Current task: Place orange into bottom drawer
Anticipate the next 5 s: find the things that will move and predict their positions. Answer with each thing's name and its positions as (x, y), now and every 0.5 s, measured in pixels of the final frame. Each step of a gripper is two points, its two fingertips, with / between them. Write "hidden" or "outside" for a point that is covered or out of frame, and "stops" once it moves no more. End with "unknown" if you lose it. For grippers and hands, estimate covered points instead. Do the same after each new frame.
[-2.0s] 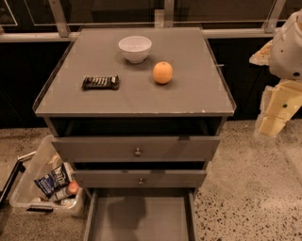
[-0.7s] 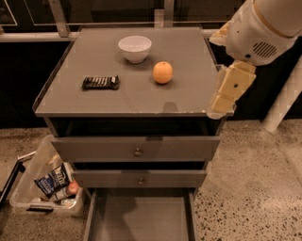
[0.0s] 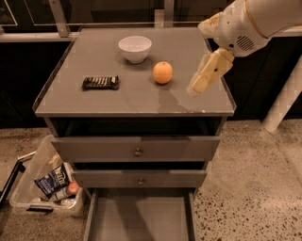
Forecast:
robot gripper: (192, 92)/(199, 26) (187, 93)/(194, 28) (176, 95)/(185, 33) (170, 94)/(182, 39) (165, 94)/(179, 44) (160, 93)/(175, 49) (155, 93)/(171, 54) (156, 92)/(170, 55) (155, 88)/(167, 59) (155, 84)/(163, 64) (155, 83)/(161, 65)

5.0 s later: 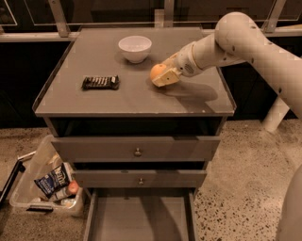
orange: (160, 74) (161, 71) (167, 67) (184, 76) (193, 91) (198, 110) (203, 129) (188, 141) (185, 155) (186, 164) (187, 168)
robot gripper: (155, 83)/(161, 65) (155, 80)/(162, 62) (162, 76)/(169, 56) (179, 87)/(184, 63) (188, 104)/(193, 77) (193, 123)/(198, 95) (198, 143)/(203, 113) (183, 154)/(188, 127) (179, 168)/(185, 142) (181, 176)/(187, 152) (182, 178)/(189, 156)

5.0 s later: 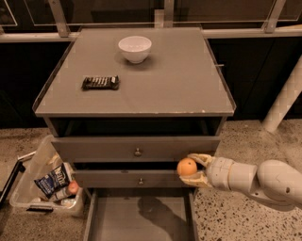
orange: (187, 168) (179, 178) (174, 186) (170, 194) (166, 202) (165, 203) (164, 204) (158, 207) (154, 213) (153, 214) (152, 215)
robot gripper: (182, 178)/(189, 156) (174, 188)/(181, 166) (169, 196)/(176, 175) (165, 204)/(172, 184) (162, 211)/(169, 193) (160, 212)/(168, 193) (159, 212)/(167, 194) (154, 215)/(161, 198) (150, 220)/(157, 204) (149, 222)/(156, 205) (148, 223)/(156, 207)

